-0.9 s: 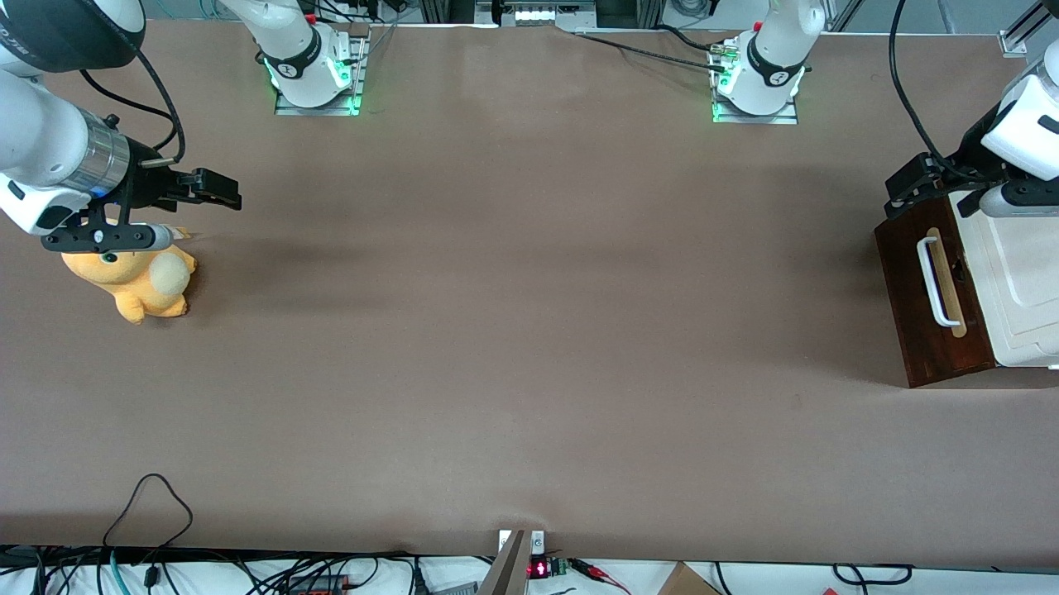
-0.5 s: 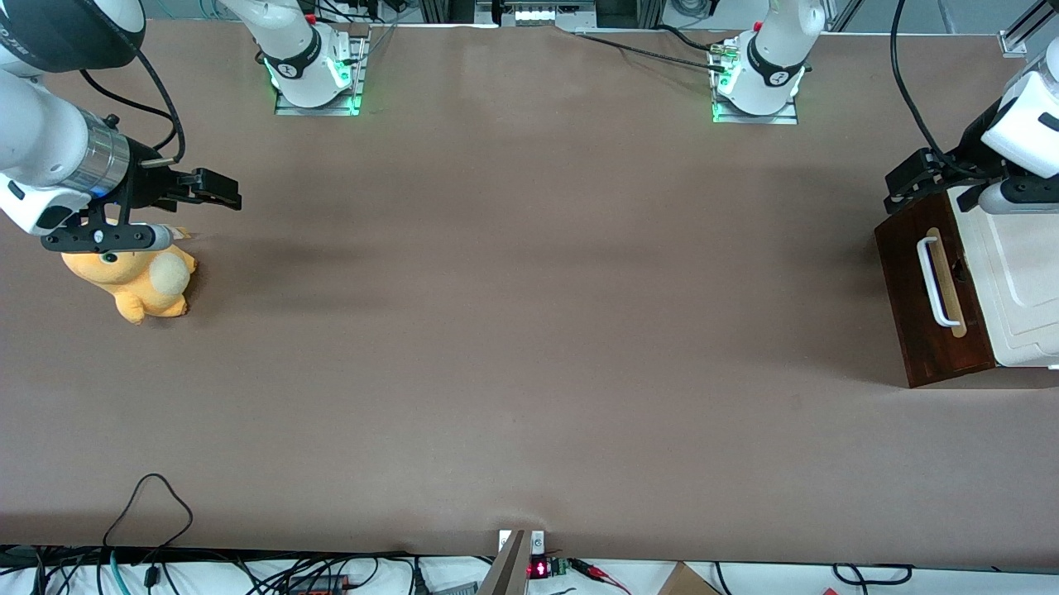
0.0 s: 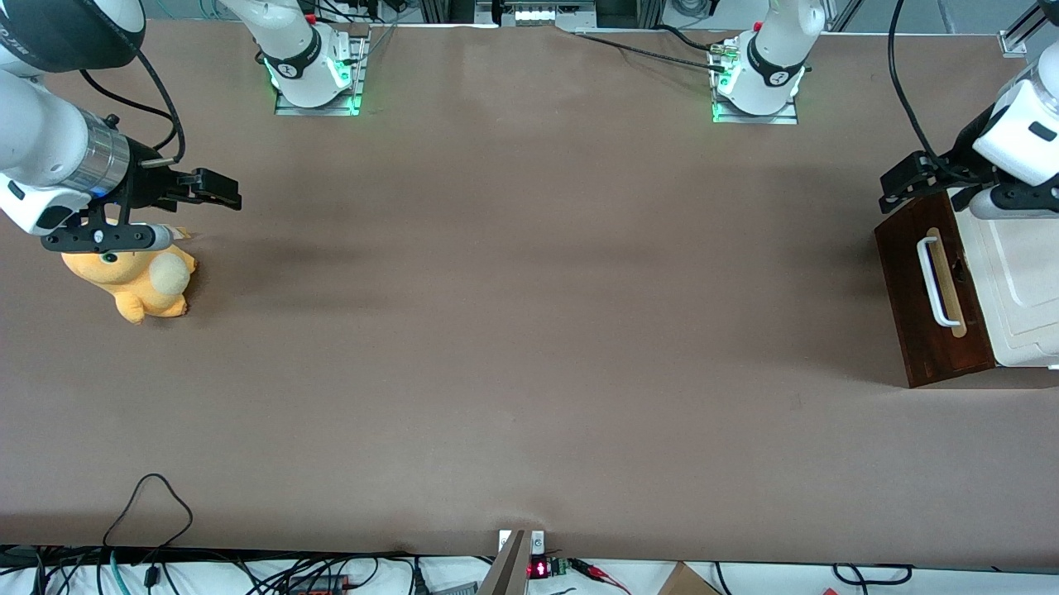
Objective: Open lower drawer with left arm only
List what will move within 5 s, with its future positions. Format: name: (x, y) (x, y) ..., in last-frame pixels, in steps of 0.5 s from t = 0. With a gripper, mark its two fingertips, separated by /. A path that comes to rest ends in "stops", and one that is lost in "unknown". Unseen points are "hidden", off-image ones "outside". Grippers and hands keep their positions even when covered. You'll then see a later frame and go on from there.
gripper: (883, 208)/(949, 207) (845, 217)/(915, 201) (827, 234)/(883, 211) (839, 234)/(888, 213) (857, 244)/(905, 229) (883, 268)/(922, 261) (906, 276)/(944, 268) (913, 273)/(944, 267) (920, 272)/(948, 267) (931, 272)/(953, 267) (934, 272)/(952, 268)

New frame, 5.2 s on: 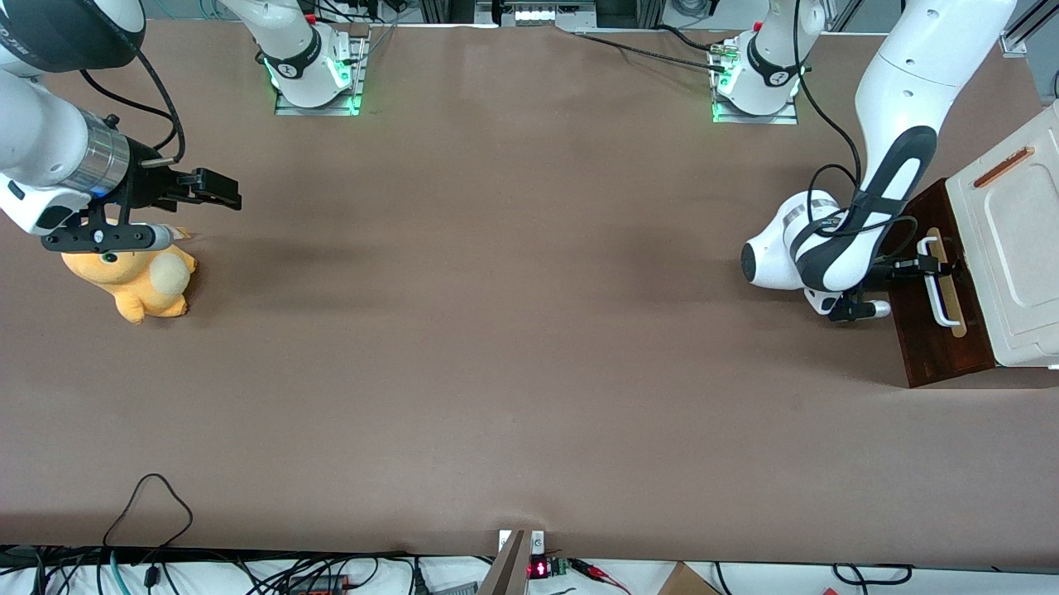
dark wooden drawer with white handle: (986, 279) (985, 279) (984, 279) (969, 281) (945, 283) (939, 283) stops
gripper: (931, 273)/(950, 269) (931, 273)/(946, 270) (934, 273)/(943, 271) (919, 276)/(927, 274) (892, 278)/(900, 276) (882, 279)/(890, 277) (878, 280)/(886, 278) (845, 287)/(874, 281) (815, 282)/(865, 260) (807, 246)/(872, 222) (901, 226)/(969, 222)

